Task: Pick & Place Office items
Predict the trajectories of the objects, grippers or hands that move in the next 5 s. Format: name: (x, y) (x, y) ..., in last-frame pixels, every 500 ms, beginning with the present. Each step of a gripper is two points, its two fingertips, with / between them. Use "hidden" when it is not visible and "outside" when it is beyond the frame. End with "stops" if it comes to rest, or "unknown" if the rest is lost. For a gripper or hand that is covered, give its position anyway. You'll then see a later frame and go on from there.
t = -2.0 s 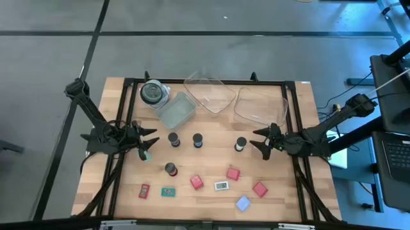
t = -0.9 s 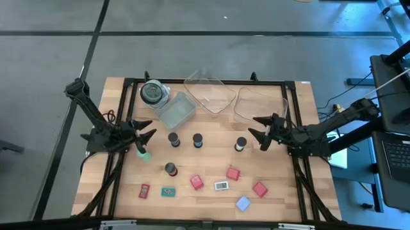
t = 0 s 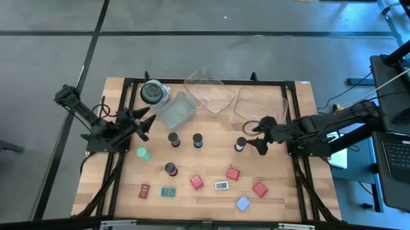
white sand hourglass: (240, 144) (240, 144) (240, 144) (240, 144) (240, 144) (236, 142) (222, 143) (217, 143) stops
robot's right gripper: (247, 142)/(252, 131) (245, 149)/(247, 134) (240, 149)/(243, 134) (240, 145)/(242, 134) (239, 147)/(240, 139) (236, 145)/(237, 138) (236, 139)/(237, 136) (233, 141)/(234, 133) (223, 149)/(223, 136) (220, 148)/(220, 137) (220, 148)/(219, 138)

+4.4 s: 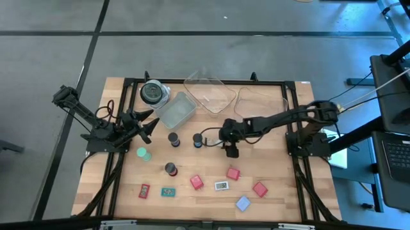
white sand hourglass: (216, 142) (216, 142) (216, 142) (217, 141) (222, 136) (232, 126) (245, 120) (259, 114) (267, 110) (269, 108) (271, 106)
robot's right gripper: (221, 148)/(221, 137) (219, 148)/(219, 138) (220, 147)/(220, 139) (221, 147)/(221, 140) (223, 145)/(223, 137) (239, 128)/(242, 120) (258, 118)/(263, 112) (263, 119)/(270, 115) (270, 115)/(276, 110) stops

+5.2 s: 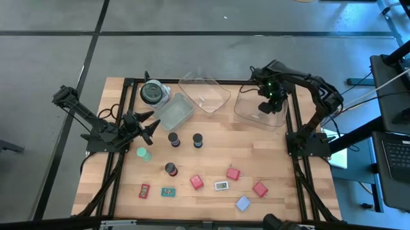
white sand hourglass: (272, 105) (273, 103) (273, 106) (272, 105) (270, 105) (270, 106) (274, 107) (275, 109) (275, 111) (276, 114) (277, 116)
robot's right gripper: (275, 113)/(280, 108) (274, 113)/(281, 110) (274, 114)/(281, 111) (273, 113)/(280, 110) (271, 113)/(278, 110) (269, 114)/(276, 111) (273, 115)/(280, 111) (273, 116)/(281, 112) (272, 114)/(279, 110) (271, 114)/(278, 109) (267, 102)/(276, 96)

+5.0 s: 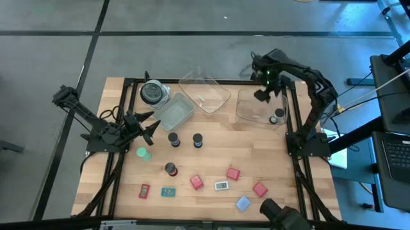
purple sand hourglass: (174, 139) (174, 139) (174, 139) (174, 139) (174, 139) (174, 139) (174, 140) (174, 141) (182, 129) (195, 118) (208, 114)
robot's left gripper: (155, 112)/(161, 121) (155, 113)/(161, 121) (159, 115)/(163, 126) (175, 124)/(180, 137) (176, 128)/(181, 139) (176, 132)/(177, 145) (175, 134)/(176, 146) (175, 136)/(176, 144) (181, 125)/(183, 134) (192, 107)/(196, 118) (201, 108)/(205, 119)
robot's right gripper: (267, 102)/(276, 96) (253, 93)/(260, 85) (246, 117)/(250, 107) (246, 120)/(251, 109) (246, 122)/(250, 111) (246, 122)/(250, 111) (246, 122)/(250, 111) (246, 122)/(250, 111) (246, 123)/(250, 111) (235, 119)/(240, 106) (235, 110)/(239, 96)

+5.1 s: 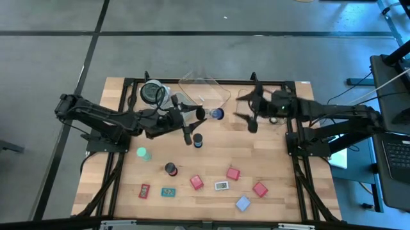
purple sand hourglass: (210, 114) (220, 112) (225, 114) (226, 115) (227, 115) (226, 113) (227, 113) (226, 113) (226, 113) (226, 112) (232, 109)
robot's left gripper: (203, 107)/(207, 118) (211, 106)/(215, 117) (216, 107)/(219, 119) (216, 106)/(219, 118) (217, 107)/(219, 119) (217, 106)/(220, 117) (217, 107)/(220, 119) (217, 106)/(220, 118) (217, 106)/(220, 118) (217, 105)/(220, 121) (206, 90)/(214, 106)
robot's right gripper: (233, 114)/(236, 100) (238, 117)/(238, 102) (240, 121)/(237, 107) (240, 122)/(237, 106) (237, 120)/(233, 102) (229, 121)/(226, 104) (232, 120)/(230, 103) (231, 118)/(230, 105) stops

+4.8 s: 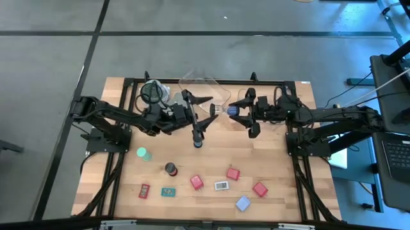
purple sand hourglass: (225, 110) (244, 109) (263, 107) (261, 105) (259, 103) (258, 102) stops
robot's left gripper: (212, 98)/(217, 114) (197, 86)/(208, 99) (197, 93)/(207, 105) (198, 96)/(208, 109) (198, 97)/(208, 109) (198, 97)/(208, 109) (198, 97)/(208, 109) (198, 97)/(208, 109) (199, 104)/(208, 118) (193, 126)/(199, 141) (180, 131)/(186, 145)
robot's right gripper: (229, 115)/(229, 105) (236, 110)/(239, 103) (263, 110)/(270, 105) (264, 107)/(271, 102) (261, 105)/(268, 99) (257, 102)/(264, 97) (254, 103)/(261, 97) (253, 103)/(262, 96) (254, 93)/(264, 84) (229, 116)/(233, 105) (213, 139)/(212, 125)

